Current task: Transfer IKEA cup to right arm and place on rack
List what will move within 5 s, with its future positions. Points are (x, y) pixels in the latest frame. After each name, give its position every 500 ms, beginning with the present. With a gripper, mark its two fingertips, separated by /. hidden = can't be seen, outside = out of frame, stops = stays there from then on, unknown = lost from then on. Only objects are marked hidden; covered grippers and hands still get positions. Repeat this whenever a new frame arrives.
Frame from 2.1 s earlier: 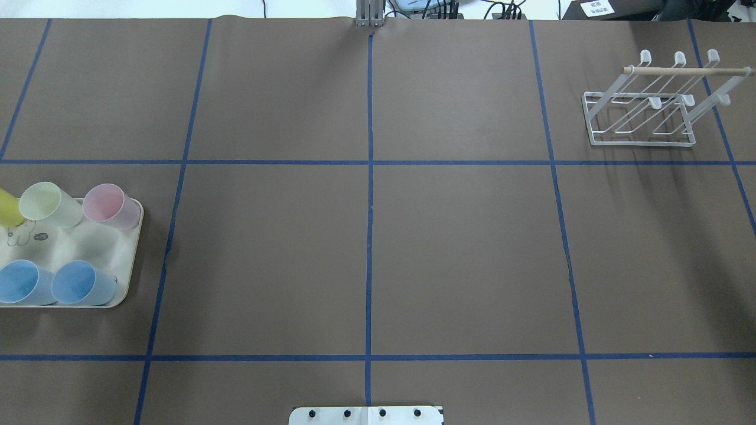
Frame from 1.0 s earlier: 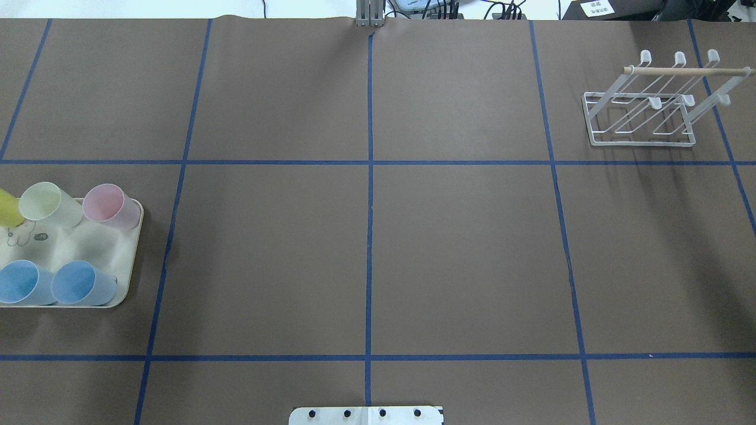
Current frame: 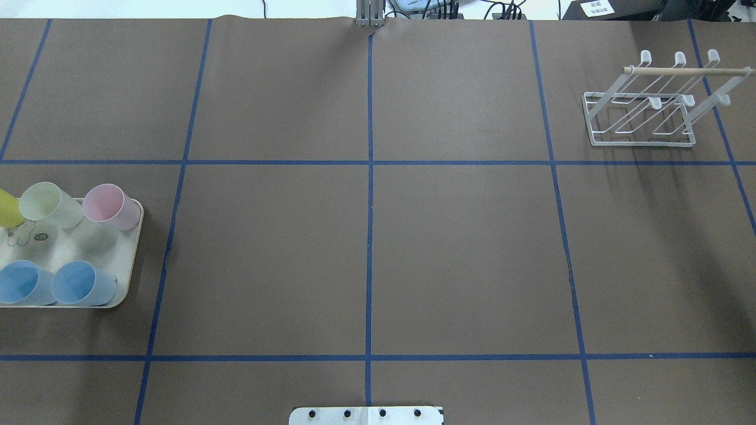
grey cup: hidden hidden hidden hidden hidden hidden hidden hidden (283, 145) (319, 122) (330, 103)
robot's left gripper: outside outside outside outside outside outside outside (136, 152)/(137, 151) (263, 167)/(264, 166) (306, 135)/(307, 133) (320, 117)/(320, 115)
robot's right gripper: outside outside outside outside (730, 154)/outside (682, 151)/(723, 151) (628, 140)/(668, 147) (562, 133)/(602, 146) (516, 123)/(556, 142) (497, 104)/(532, 133) (485, 86)/(513, 126)

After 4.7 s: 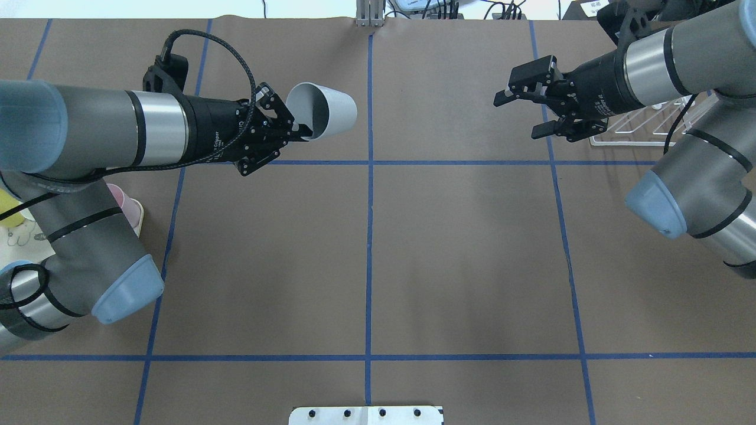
grey cup: (321, 111) (337, 97) (355, 104) (372, 113) (386, 119) (400, 124) (408, 127) (417, 118) (471, 93) (617, 84) (691, 87)
robot's left gripper: (313, 120)/(313, 119) (326, 119)/(326, 118) (359, 132)/(359, 131) (361, 139)/(361, 138) (378, 141)/(378, 139) (390, 154)/(390, 152) (395, 159)/(395, 157) (386, 171)/(381, 128) (329, 153)/(326, 106) (297, 154)/(307, 120) (289, 153)/(307, 125)
robot's right gripper: (491, 96)/(523, 130) (480, 76)/(503, 121) (449, 78)/(460, 131) (432, 86)/(435, 143) (417, 86)/(419, 144) (414, 85)/(415, 141) (408, 94)/(408, 139) (416, 83)/(415, 125) (507, 52)/(509, 84) (620, 58)/(635, 74) (685, 61)/(711, 68)

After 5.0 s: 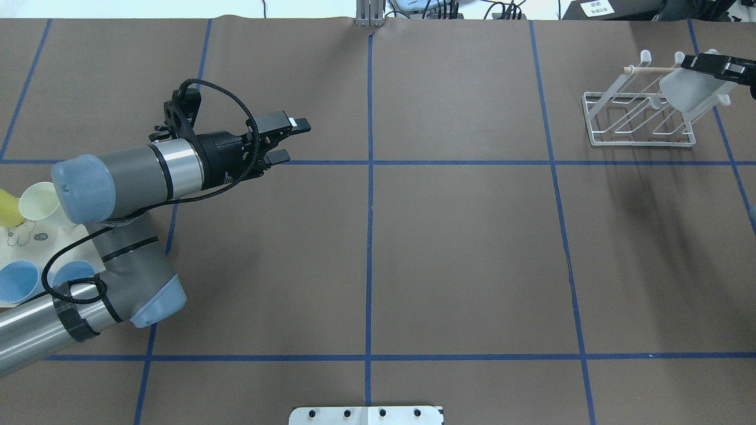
grey cup: (691, 87) (698, 92) (682, 98) (662, 106) (643, 114) (643, 114) (643, 114) (643, 114) (643, 114) hidden hidden
robot's left gripper: (289, 153)/(307, 125) (284, 154)/(303, 127) (279, 155)/(298, 129) (266, 146)/(285, 119) (164, 112)/(189, 93) (33, 121)/(68, 118) outside outside outside outside outside
robot's right gripper: (686, 61)/(711, 68) (695, 63)/(721, 70) (669, 72)/(696, 78) (658, 84)/(691, 90) (651, 85)/(689, 91) (642, 83)/(679, 88) (625, 91)/(661, 96) (618, 96)/(654, 100) (615, 99)/(651, 103) (588, 103)/(621, 113) (518, 96)/(544, 122)

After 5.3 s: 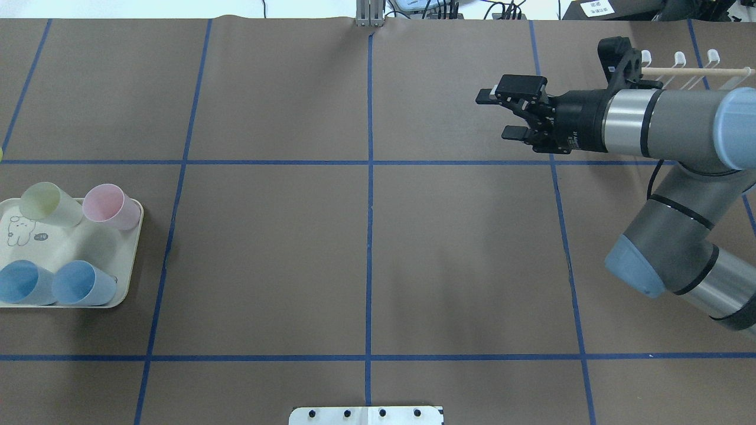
yellow cup: hidden (47, 95) (177, 62) (283, 82) (326, 111) (337, 119) (344, 121) (341, 115) (402, 112) (458, 115) (514, 102)
robot's left gripper: outside (8, 84)/(8, 84) (173, 75)/(174, 74) (274, 105)/(274, 103) (309, 137)/(309, 136) (318, 144)/(318, 142) (327, 152)/(326, 135) (273, 134)/(267, 74) (125, 80)/(132, 35) (5, 95)/(33, 84) outside
robot's right gripper: (481, 98)/(505, 130) (420, 107)/(439, 151) (370, 118)/(378, 170) (363, 99)/(363, 157) (360, 87)/(355, 150) (356, 87)/(350, 146) (348, 94)/(344, 138) (361, 76)/(356, 120) (414, 88)/(418, 120) (455, 87)/(472, 106) (509, 73)/(536, 86)

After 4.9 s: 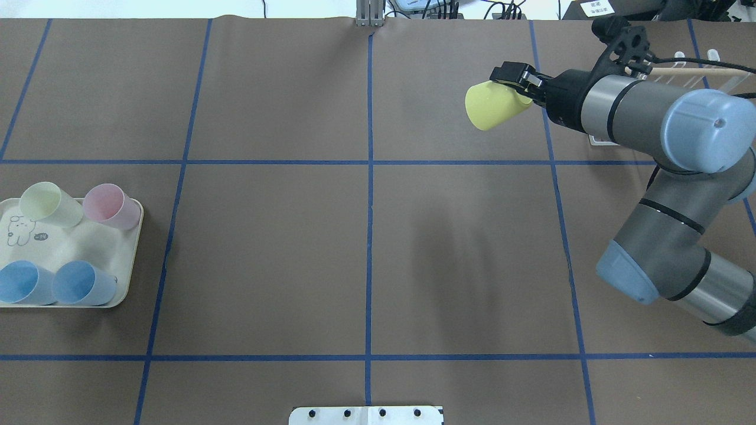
yellow cup: (499, 103) (557, 100) (590, 99) (626, 108) (682, 106) (695, 104) (699, 102) (703, 101) (695, 96) (686, 108) (682, 114)
cream white cup: (51, 205) (51, 205) (51, 205) (51, 205) (56, 199) (51, 173) (45, 143) (38, 112) (60, 68) (123, 47) (228, 43)
robot's left gripper: outside outside/(3, 169) outside/(32, 195) (22, 209)/(41, 210) (38, 203)/(39, 203) (13, 160)/(14, 160) (5, 128)/(6, 128) (11, 112)/(12, 111) (35, 78)/(36, 78) (135, 52)/(136, 51) (271, 53)/(272, 52)
robot's right gripper: (494, 75)/(518, 90) (550, 70)/(581, 79) (583, 71)/(615, 79) (617, 80)/(650, 87) (673, 81)/(709, 86) (701, 82)/(738, 85) (698, 82)/(733, 86) (695, 77)/(730, 81) (687, 74)/(721, 78) (665, 58)/(711, 67) (616, 42)/(652, 69)

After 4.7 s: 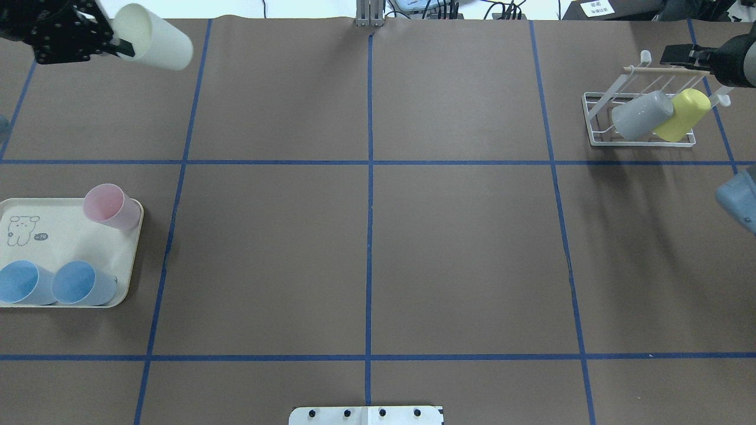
cream white cup: (152, 38) (290, 47) (384, 55) (393, 60) (401, 65) (408, 70) (420, 77) (424, 82) (440, 72) (500, 68) (563, 55)
robot's left gripper: (194, 47)/(195, 46) (326, 67)/(327, 65) (375, 87)/(375, 85) (386, 94)/(386, 92) (390, 97)/(390, 95) (395, 102)/(395, 100) (407, 107)/(407, 105) (416, 121)/(416, 108) (382, 135)/(384, 77) (210, 133)/(226, 97) (32, 171)/(69, 159)
robot's right gripper: (648, 50)/(691, 66) (579, 30)/(609, 67) (519, 17)/(529, 73) (491, 7)/(487, 76) (470, 23)/(461, 93) (451, 35)/(442, 105) (436, 37)/(425, 108) (429, 41)/(420, 100) (436, 38)/(428, 90) (502, 29)/(497, 73) (563, 20)/(573, 52)

